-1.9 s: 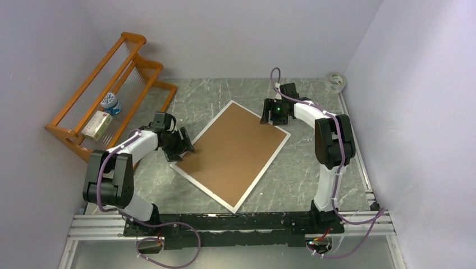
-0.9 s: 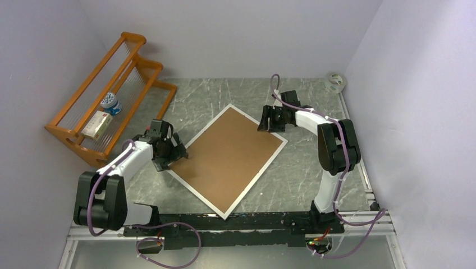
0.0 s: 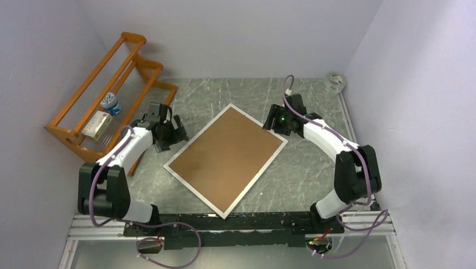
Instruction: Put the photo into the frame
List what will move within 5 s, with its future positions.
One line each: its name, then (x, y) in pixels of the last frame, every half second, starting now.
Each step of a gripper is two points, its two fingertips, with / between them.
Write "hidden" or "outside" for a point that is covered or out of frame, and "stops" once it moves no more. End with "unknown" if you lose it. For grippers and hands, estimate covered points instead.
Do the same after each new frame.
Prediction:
white picture frame with brown backing: (226, 157) (226, 157) (227, 156) (234, 154) (244, 152) (251, 151) stops
robot's left gripper: (170, 149)/(187, 140) (185, 137)/(199, 132) (190, 141)/(203, 136) (195, 144)/(204, 139) (211, 157)/(212, 157) (210, 161)/(214, 159) stops
robot's right gripper: (264, 127)/(275, 131) (269, 150)/(282, 158) (266, 147)/(276, 156) (272, 132)/(282, 140) (275, 117)/(284, 125) (274, 118)/(281, 124) (223, 152)/(225, 152) (213, 159)/(214, 159) (215, 162)/(215, 162) stops

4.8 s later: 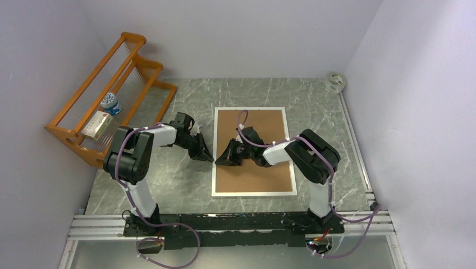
robot's right gripper: (216, 162)/(217, 163) (217, 163)/(218, 164) (215, 160)/(220, 163) (225, 156)/(229, 158) (223, 137)/(225, 138) (212, 140)/(213, 140) (216, 142)/(217, 143) (213, 140)/(218, 144) (213, 139)/(219, 144) (219, 135)/(225, 139) (225, 131)/(231, 134)

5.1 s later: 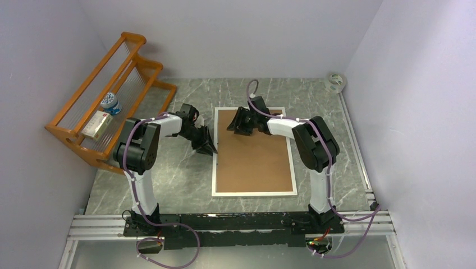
robot's left gripper: (213, 154)/(217, 152) (215, 154)/(216, 153) (213, 152)/(217, 150) (211, 139)/(216, 137) stops
robot's right gripper: (228, 129)/(235, 132) (224, 132)/(231, 133) (218, 132)/(221, 133) (215, 123)/(216, 124) (216, 121)/(217, 122) (217, 123)/(218, 124) (216, 122)/(220, 125) (220, 121)/(224, 124) (224, 123)/(226, 125) (217, 142)/(217, 142) (218, 143)/(218, 143)

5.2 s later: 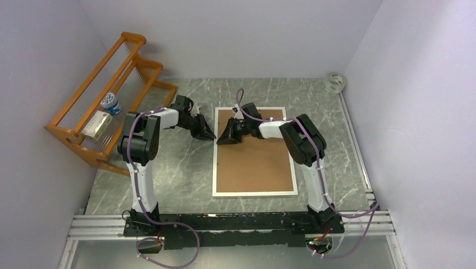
robot's left gripper: (214, 139)/(215, 138) (214, 139)/(215, 138) (211, 140)/(219, 134) (211, 136)/(219, 129) (216, 130)/(223, 124) (227, 121)/(233, 116) (200, 117)/(212, 111) (183, 151)/(192, 146) (191, 163)/(197, 157) stops
robot's right gripper: (218, 143)/(218, 143) (225, 138)/(227, 140) (260, 117)/(270, 123) (286, 151)/(301, 160) (277, 163)/(292, 172) (254, 182)/(271, 185) (250, 158)/(266, 160) (208, 151)/(212, 150) (199, 169)/(200, 168) (203, 166)/(204, 166) (203, 166)/(206, 166)

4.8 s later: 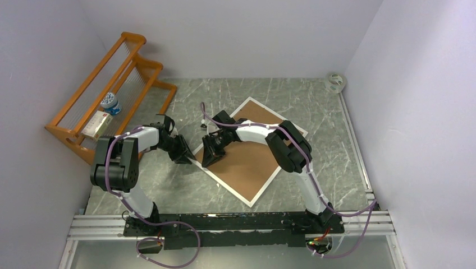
robot's left gripper: (191, 162)/(195, 159) (191, 162)/(195, 159) (190, 162)/(194, 159) (186, 162)/(197, 154) (190, 162)/(201, 153) (195, 154)/(204, 145) (199, 130)/(206, 121) (191, 138)/(200, 131) (199, 157)/(203, 153) (199, 160)/(201, 157) (200, 159)/(202, 157)
robot's right gripper: (203, 166)/(205, 166) (202, 165)/(207, 165) (206, 159)/(213, 158) (257, 105)/(272, 107) (283, 116)/(298, 123) (289, 124)/(302, 134) (292, 141)/(304, 152) (263, 128)/(273, 134) (204, 156)/(206, 157) (199, 164)/(201, 165) (202, 166)/(204, 167)

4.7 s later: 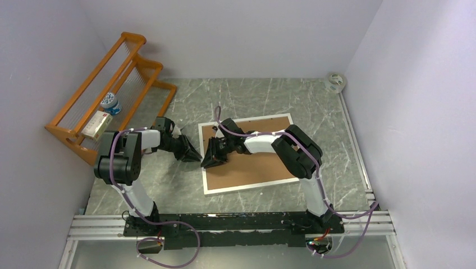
robot's left gripper: (200, 159)/(201, 157) (201, 159)/(202, 158) (201, 159)/(202, 158) (201, 159)/(202, 158) (200, 160)/(203, 157) (199, 158)/(206, 149) (199, 149)/(207, 140) (205, 130)/(211, 122) (215, 111)/(223, 107) (194, 110)/(208, 106) (183, 140)/(194, 134)
robot's right gripper: (201, 166)/(204, 167) (203, 166)/(205, 167) (203, 166)/(206, 167) (208, 165)/(210, 166) (213, 159)/(218, 160) (275, 120)/(292, 129) (296, 144)/(311, 157) (288, 149)/(301, 160) (278, 165)/(289, 175) (277, 148)/(290, 155) (221, 145)/(224, 146)

